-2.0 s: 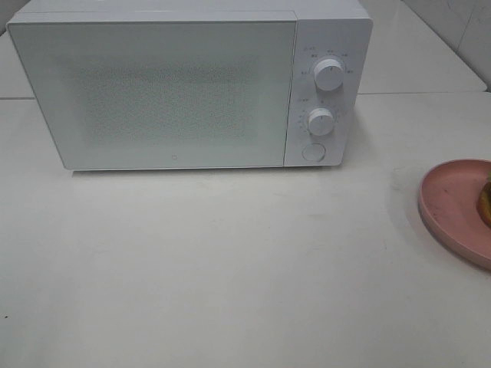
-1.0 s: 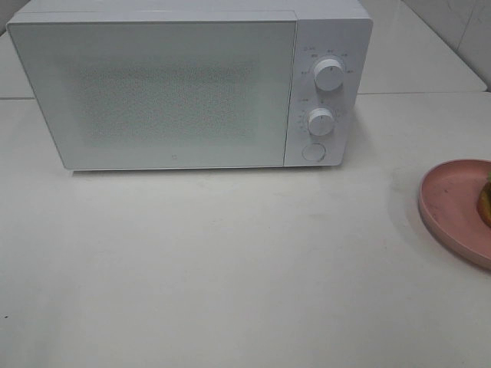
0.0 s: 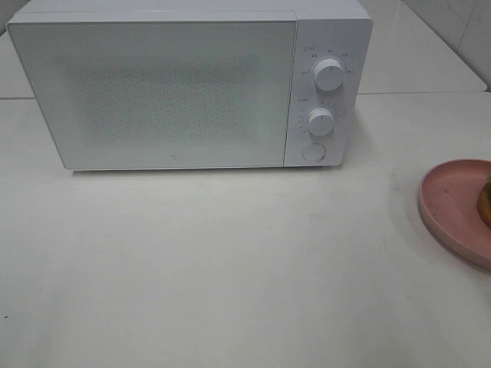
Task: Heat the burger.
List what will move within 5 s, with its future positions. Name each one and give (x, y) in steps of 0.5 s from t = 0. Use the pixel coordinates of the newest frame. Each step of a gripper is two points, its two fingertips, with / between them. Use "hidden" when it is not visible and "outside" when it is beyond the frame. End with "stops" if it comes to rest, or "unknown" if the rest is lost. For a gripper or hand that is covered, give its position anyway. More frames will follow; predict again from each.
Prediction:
black robot gripper: outside outside outside (388, 109)/(391, 101) (337, 123)/(341, 116) (331, 133)/(338, 130) (317, 172)/(323, 170) (320, 169)/(327, 168) (338, 174)/(341, 181) (342, 184)/(344, 192) (332, 176)/(333, 183)

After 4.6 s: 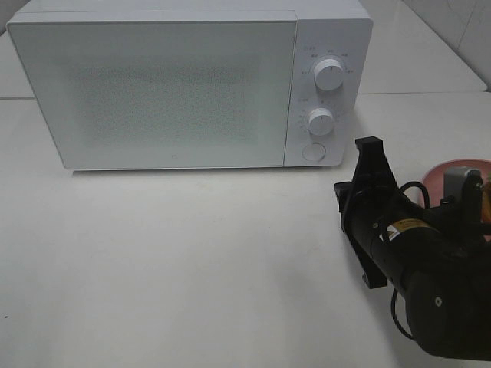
white microwave door: (163, 96) (163, 96) (163, 96) (163, 96) (163, 96) (163, 96) (163, 96) (163, 98) (153, 113) (115, 149) (91, 171)
black robot gripper: (342, 186)/(344, 194) (329, 173)/(330, 180) (318, 162)/(319, 169) (315, 158)/(316, 165) (313, 151)/(314, 157) (313, 151)/(314, 157) (315, 151)/(316, 158) (313, 150)/(314, 156) (312, 148)/(313, 154) (313, 147)/(314, 154) (318, 150)/(319, 157)

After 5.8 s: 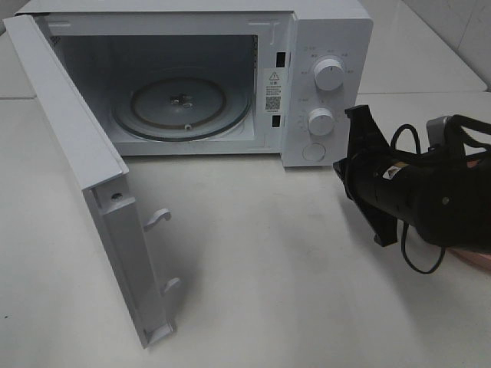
black robot gripper: (338, 163)/(341, 170) (321, 195)/(325, 201) (359, 212)/(367, 214) (381, 216)/(400, 210) (394, 200)/(444, 184) (410, 200)/(481, 179) (403, 214)/(467, 194) (404, 224)/(461, 206) (409, 233)/(451, 219) (420, 234)/(446, 224) (441, 225)/(451, 215)

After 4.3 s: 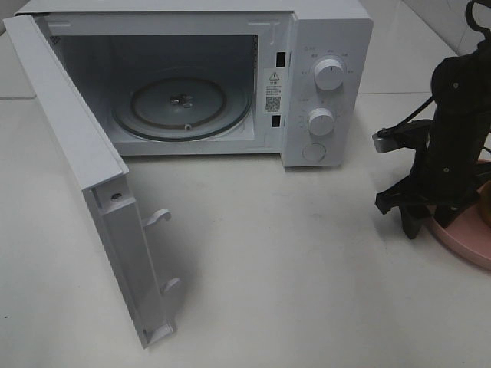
pink plate: (486, 213) (489, 210) (489, 205) (489, 199) (489, 203) (489, 211) (479, 210) (456, 211) (400, 201) (342, 180) (295, 163)
burger: (489, 201) hidden hidden hidden hidden (489, 187) (485, 180) hidden (384, 147) (354, 137) (303, 122)
black robot gripper: (411, 238)/(443, 227) (433, 228)/(449, 219) (444, 221)/(453, 212) (447, 219)/(456, 209) (448, 235)/(457, 223) (443, 252)/(451, 240) (428, 255)/(435, 243) (411, 261)/(417, 248) (371, 258)/(375, 245) (330, 240)/(332, 227) (302, 219)/(304, 205)

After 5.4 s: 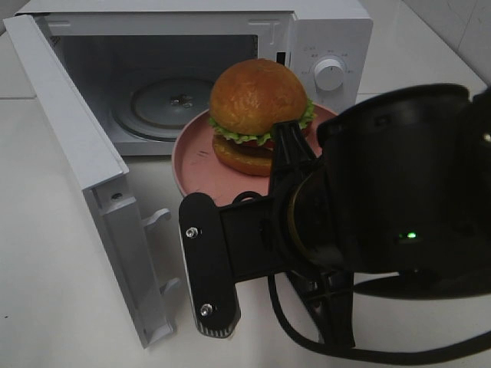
pink plate: (259, 161) (253, 154) (248, 147) (238, 160) (230, 168) (227, 165) (215, 167) (193, 153) (177, 138) (169, 120) (169, 109)
burger: (261, 117) (250, 110) (239, 102) (227, 119) (219, 130) (217, 128) (205, 133) (186, 119) (171, 106) (165, 90) (165, 79)
black robot gripper: (293, 207)/(295, 192) (293, 193)/(296, 179) (292, 180)/(297, 166) (287, 188)/(292, 175) (283, 193)/(288, 181) (282, 190)/(287, 177) (260, 192)/(266, 179) (231, 176)/(236, 164) (210, 160)/(215, 149) (195, 142)/(200, 132) (187, 132)/(191, 122)

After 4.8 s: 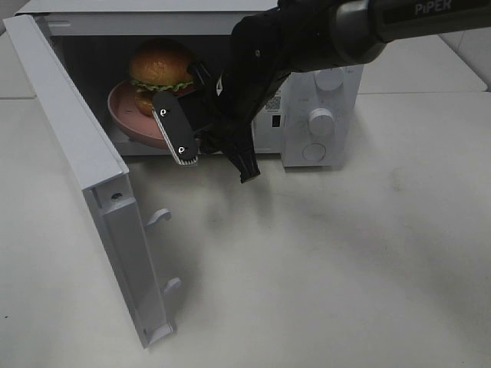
pink plate: (168, 110) (171, 108) (174, 107) (176, 106) stops
black robot gripper: (187, 132)/(192, 122) (187, 131)/(191, 121) (186, 130)/(190, 120) (192, 135)/(197, 122) (210, 150)/(215, 128) (231, 172)/(238, 147) (255, 199)/(265, 176) (289, 219)/(309, 211) (356, 249)/(396, 256) (437, 290)/(469, 295) outside

